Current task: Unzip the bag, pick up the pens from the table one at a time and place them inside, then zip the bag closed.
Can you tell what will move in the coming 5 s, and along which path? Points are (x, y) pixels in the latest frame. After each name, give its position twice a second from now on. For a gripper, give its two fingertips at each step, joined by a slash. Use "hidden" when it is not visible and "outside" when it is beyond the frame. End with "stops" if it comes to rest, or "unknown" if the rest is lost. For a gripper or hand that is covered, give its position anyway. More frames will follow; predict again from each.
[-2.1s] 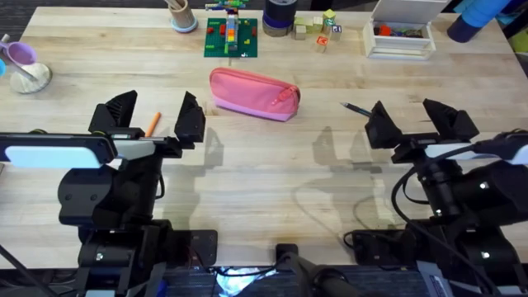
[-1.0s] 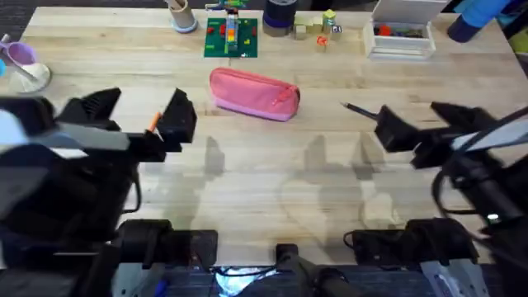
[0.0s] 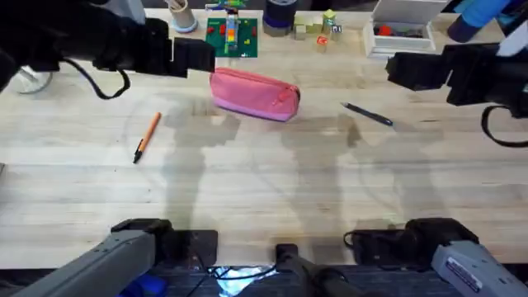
robot's left gripper: (160, 58)/(205, 62) (163, 49)/(204, 73) (169, 39)/(197, 82) (174, 36)/(198, 80) (191, 36)/(206, 77) (202, 48)/(214, 82) (212, 54)/(222, 85) (221, 69)/(222, 72) stops
robot's right gripper: (393, 60)/(441, 58) (393, 60)/(441, 58) (393, 60)/(441, 58) (393, 60)/(441, 58) (393, 60)/(441, 58) (393, 60)/(441, 58) (393, 60)/(441, 58) (393, 60)/(441, 58) (393, 61)/(439, 62) (362, 74)/(401, 77) (325, 86)/(359, 103)

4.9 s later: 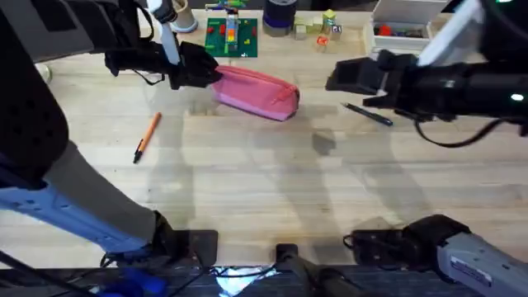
robot's right gripper: (331, 84)/(365, 98) (292, 79)/(324, 102) (293, 74)/(322, 103) (293, 72)/(321, 104) (285, 78)/(310, 109) (279, 80)/(301, 112) (278, 89)/(292, 108) (285, 96)/(288, 100) (287, 96)/(287, 97) (287, 86)/(287, 86) (287, 88)/(287, 88)

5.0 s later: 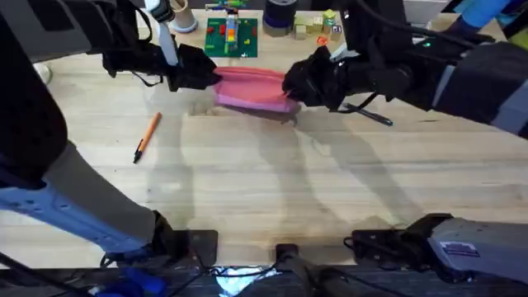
pink zippered pencil bag: (257, 89) (257, 91) (256, 89) (254, 90) (253, 92) (250, 96) stops
robot's right gripper: (287, 88)/(287, 88) (281, 75)/(281, 75) (278, 70)/(278, 70) (252, 68)/(252, 68) (233, 66)/(233, 66) (214, 68)/(214, 68) (207, 68)/(207, 68) (204, 63)/(204, 63) (198, 59)/(199, 59) (181, 61)/(223, 47) (240, 80)/(280, 58)

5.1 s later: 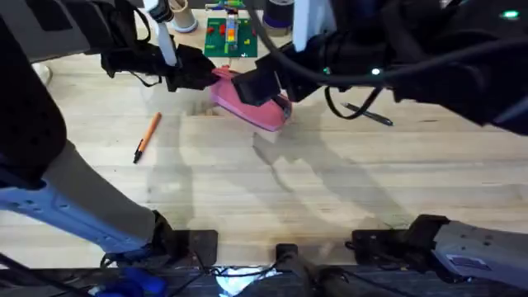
robot's left gripper: (220, 74)/(220, 74) (218, 60)/(227, 88) (218, 63)/(227, 92) (199, 53)/(212, 88) (192, 60)/(206, 97) stops
robot's right gripper: (244, 79)/(285, 56) (245, 77)/(286, 54) (245, 78)/(286, 53) (249, 68)/(287, 41) (243, 64)/(277, 45) (252, 60)/(269, 47) (259, 52)/(259, 52) (256, 71)/(256, 71) (253, 83)/(253, 83) (250, 92)/(251, 92) (239, 107)/(260, 86)

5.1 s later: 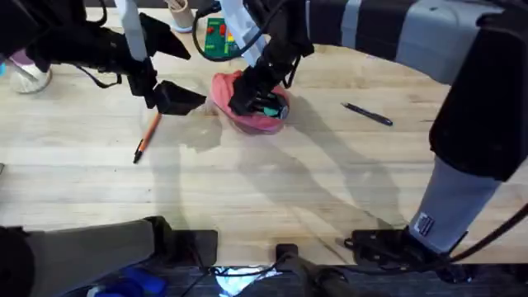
black pen: (367, 114) (367, 114) (367, 114) (367, 114) (367, 114) (367, 114) (367, 114) (367, 114) (367, 114) (368, 119) (369, 125)
robot's right gripper: (239, 107)/(260, 86) (282, 77)/(311, 44) (333, 68)/(367, 40) (370, 73)/(404, 54) (395, 77)/(435, 56) (391, 85)/(417, 53) (385, 89)/(408, 58) (370, 99)/(387, 72) (358, 111)/(371, 88) (345, 118)/(356, 95) (352, 108)/(352, 108)

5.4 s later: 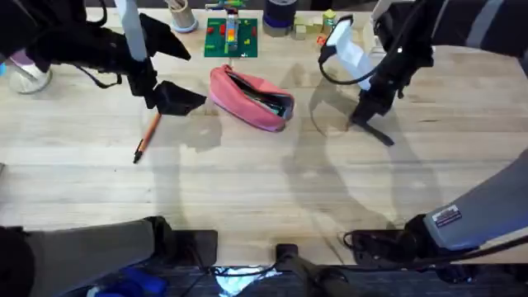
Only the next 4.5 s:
black pen: (370, 130) (366, 130) (330, 110) (301, 100) (283, 97) (265, 95) (262, 98) hidden hidden hidden
robot's left gripper: (191, 58)/(205, 95) (191, 58)/(205, 95) (191, 58)/(205, 95) (191, 58)/(205, 95) (191, 58)/(205, 95) (191, 58)/(205, 95) (191, 58)/(205, 95) (191, 58)/(205, 95) (191, 58)/(205, 95) (176, 67)/(195, 102)
robot's right gripper: (355, 118)/(355, 118) (350, 115)/(350, 115) (316, 101)/(316, 101) (271, 70)/(271, 70) (250, 64)/(250, 64) (247, 80)/(247, 80) (245, 88)/(246, 88) (238, 97)/(251, 80) (235, 101)/(253, 76) (239, 77)/(260, 49)

